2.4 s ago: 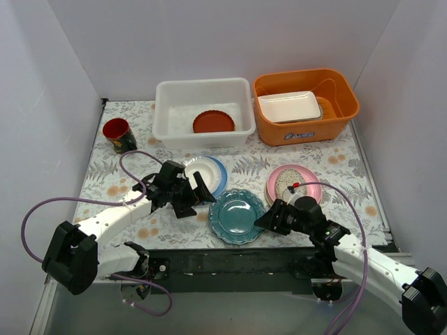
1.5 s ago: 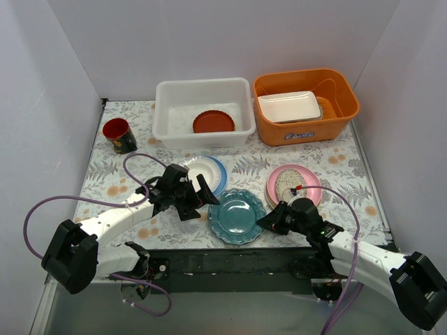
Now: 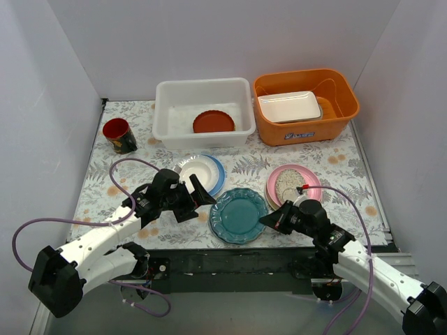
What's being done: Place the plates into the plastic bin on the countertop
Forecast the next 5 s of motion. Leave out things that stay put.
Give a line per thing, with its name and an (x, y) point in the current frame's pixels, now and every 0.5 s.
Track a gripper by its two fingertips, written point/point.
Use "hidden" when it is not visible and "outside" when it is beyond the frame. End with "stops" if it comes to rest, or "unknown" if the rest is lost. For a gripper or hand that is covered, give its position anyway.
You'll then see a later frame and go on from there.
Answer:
teal scalloped plate: (240, 215) (242, 214) (242, 213) (237, 210) (231, 208) (230, 208) (231, 206) (231, 208) (231, 210) (231, 210) (234, 203)
robot's left gripper: (198, 214)/(216, 201) (198, 214)/(215, 201) (198, 214)/(215, 201) (198, 214)/(216, 201) (201, 212)/(218, 200) (212, 207)/(215, 205) (212, 205)/(215, 203) (211, 207)/(214, 205) (211, 208)/(213, 206) (211, 208)/(213, 206) (217, 193)/(220, 191)
robot's right gripper: (261, 219)/(261, 219) (264, 219)/(264, 219) (264, 217)/(264, 217) (260, 213)/(260, 213) (255, 211)/(255, 211) (254, 210)/(254, 210) (254, 208)/(254, 208) (249, 208)/(254, 212) (248, 208)/(255, 213) (248, 210)/(256, 214) (250, 212)/(258, 216)

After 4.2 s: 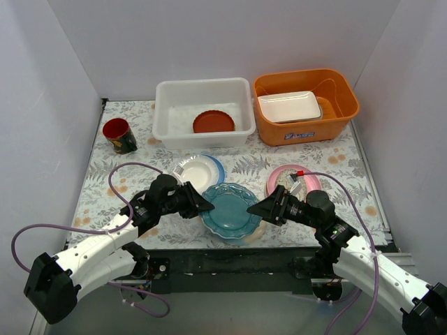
teal scalloped plate: (230, 211) (231, 210) (237, 196) (230, 172) (230, 148) (230, 125) (223, 112) (217, 106) (218, 110) (218, 115) (218, 117)
robot's left gripper: (211, 208)/(213, 206) (212, 206)/(214, 204) (220, 185)/(223, 183) (212, 163)/(215, 161) (212, 138)/(215, 137) (212, 118)/(215, 116) (203, 102)/(205, 100) (200, 102)/(203, 100) (201, 106)/(203, 104) (201, 112)/(203, 110) (201, 114)/(203, 112)
robot's right gripper: (248, 208)/(255, 214) (248, 212)/(257, 216) (250, 212)/(259, 216) (251, 211)/(259, 214) (251, 215)/(259, 219) (251, 218)/(259, 222) (251, 221)/(259, 226) stops

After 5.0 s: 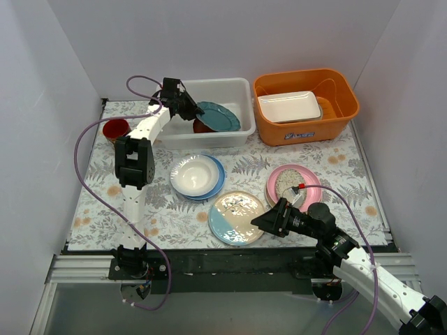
robot's left gripper: (201, 114)/(203, 112) (199, 118)/(203, 115) (191, 124)/(205, 112) (186, 100)/(202, 86) (186, 97)/(200, 82) (181, 130)/(194, 115) (177, 174)/(190, 160) (178, 188)/(190, 173) (179, 199)/(192, 184) (186, 212)/(202, 198) (194, 218)/(211, 205)
robot's right gripper: (251, 221)/(258, 226) (252, 221)/(259, 226) (252, 222)/(259, 227) (253, 225)/(262, 231) (256, 225)/(265, 231) (258, 227)/(269, 232) (259, 224)/(273, 227) (256, 219)/(272, 220) (257, 211)/(273, 214) (258, 205)/(272, 207) (261, 213)/(272, 215)

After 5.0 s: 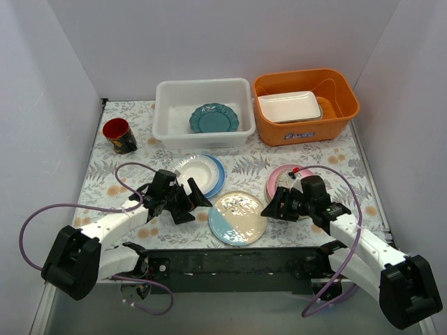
cream and blue plate with twig motif: (237, 218) (237, 217) (235, 217) (234, 219) (236, 220) (238, 217) (239, 217) (238, 218) (236, 218) (235, 209) (231, 183)
robot's left gripper: (195, 218)/(212, 205) (201, 219)/(218, 207) (209, 217)/(222, 204) (224, 222)/(237, 212) (213, 225)/(220, 221) (219, 216)/(221, 214) (219, 217)/(221, 215) (219, 217)/(222, 216) (216, 218)/(218, 216) (217, 209)/(220, 207) (215, 188)/(218, 187)
robot's right gripper: (261, 213)/(272, 215) (263, 221)/(268, 222) (262, 222)/(262, 222) (261, 221)/(261, 221) (261, 222)/(261, 222) (264, 220)/(264, 220) (264, 220)/(265, 220) (255, 221)/(266, 223) (255, 223)/(267, 224) (256, 224)/(269, 225) (257, 225)/(271, 226)

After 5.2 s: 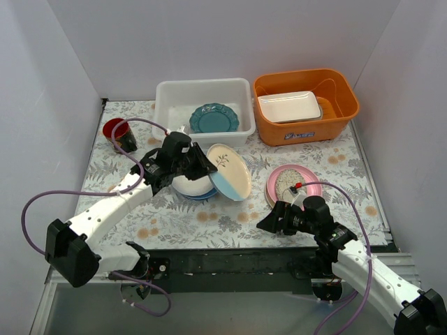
cream and blue plate with twig motif: (229, 172) (230, 145) (222, 120) (219, 104) (221, 104) (221, 108) (221, 114) (218, 117) stops
robot's left gripper: (213, 170)/(216, 168) (215, 142)/(217, 141) (204, 115)/(206, 113) (205, 100)/(207, 98) (206, 100)/(208, 98) (206, 109)/(208, 107) (204, 116)/(206, 114) (186, 127)/(199, 114) (181, 110)/(197, 94) (180, 112)/(196, 97) (176, 151)/(193, 137)
robot's right gripper: (257, 225)/(271, 226) (257, 225)/(271, 227) (257, 226)/(271, 227) (257, 225)/(270, 227) (256, 225)/(269, 226) (255, 225)/(269, 225) (255, 225)/(269, 225) (256, 225)/(270, 225) (257, 225)/(270, 226) (256, 225)/(270, 226) (252, 209)/(267, 211)

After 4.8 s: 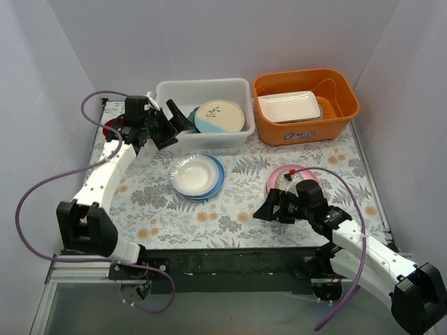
robot's left gripper: (177, 140)/(194, 126) (174, 177)/(189, 163) (173, 192)/(189, 176) (173, 198)/(189, 183) (173, 202)/(189, 187) (173, 203)/(189, 188) (172, 204)/(188, 189) (171, 203)/(187, 188) (170, 199)/(186, 184) (172, 200)/(186, 185) (179, 189)/(187, 178)
robot's right gripper: (254, 215)/(269, 217) (247, 201)/(263, 203) (237, 188)/(252, 191) (221, 178)/(230, 181) (212, 180)/(220, 182) (206, 181)/(212, 184) (205, 182)/(205, 182) (207, 183)/(207, 183) (217, 187)/(217, 187) (221, 182)/(221, 182) (218, 185)/(218, 185)

